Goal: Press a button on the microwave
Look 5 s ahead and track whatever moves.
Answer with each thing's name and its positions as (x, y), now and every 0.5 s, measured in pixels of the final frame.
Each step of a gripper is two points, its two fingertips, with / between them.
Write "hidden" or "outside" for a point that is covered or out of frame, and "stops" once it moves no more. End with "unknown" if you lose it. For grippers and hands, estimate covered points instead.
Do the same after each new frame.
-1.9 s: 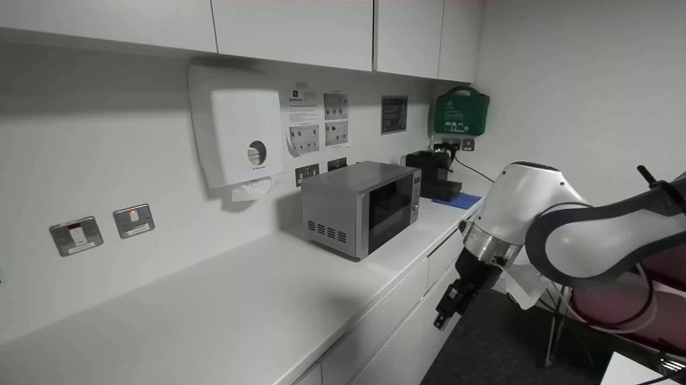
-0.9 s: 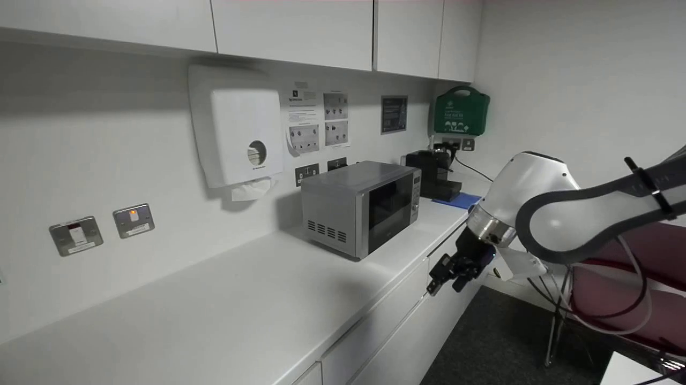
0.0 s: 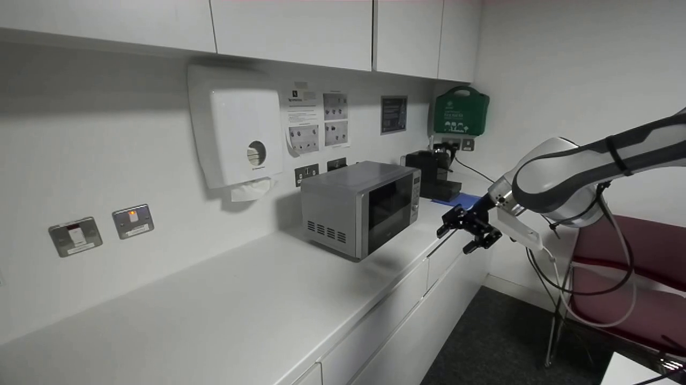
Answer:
gripper: (463, 250)/(438, 237) (462, 251)/(438, 238) (470, 235)/(448, 216) (486, 206)/(473, 183) (487, 181)/(477, 158) (487, 181)/(477, 158) (479, 198)/(469, 175) (494, 205)/(484, 182) (494, 192)/(486, 170) (485, 196)/(477, 174) (486, 196)/(477, 174)

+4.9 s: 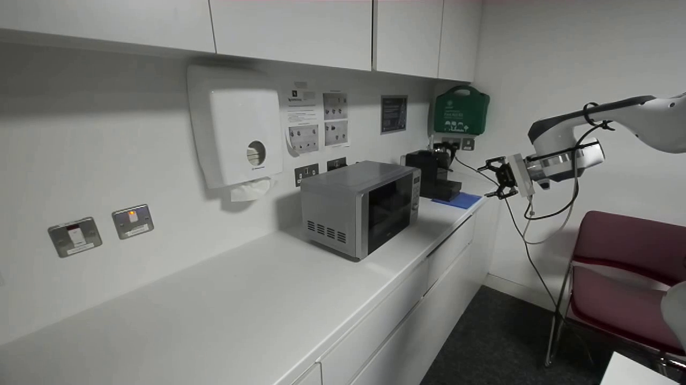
gripper: (486, 196)/(477, 174) (486, 196)/(477, 174) (480, 209)/(471, 187) (460, 215)/(454, 195) (450, 216)/(445, 197) (445, 214)/(441, 196) (441, 210)/(437, 191) (432, 208)/(429, 196) (424, 204)/(424, 203) stops

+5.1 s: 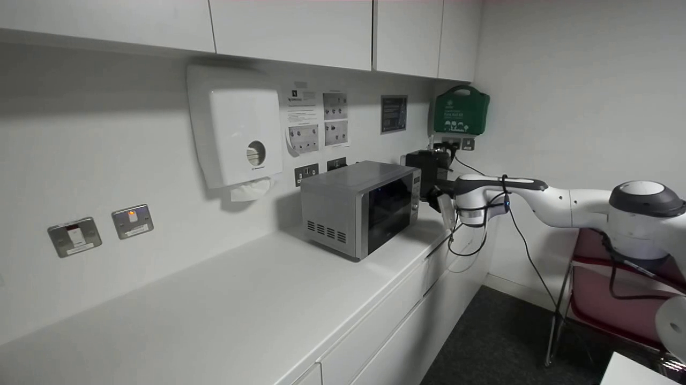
gripper: (421, 200)/(421, 200) (418, 202)/(418, 202) (417, 202)/(417, 202) (419, 199)/(419, 199) (419, 199)/(419, 199) (418, 201)/(418, 201) (434, 197)/(434, 197) (462, 212)/(462, 212) (491, 223)/(491, 223) (509, 235)/(509, 235) (533, 246)/(533, 246)

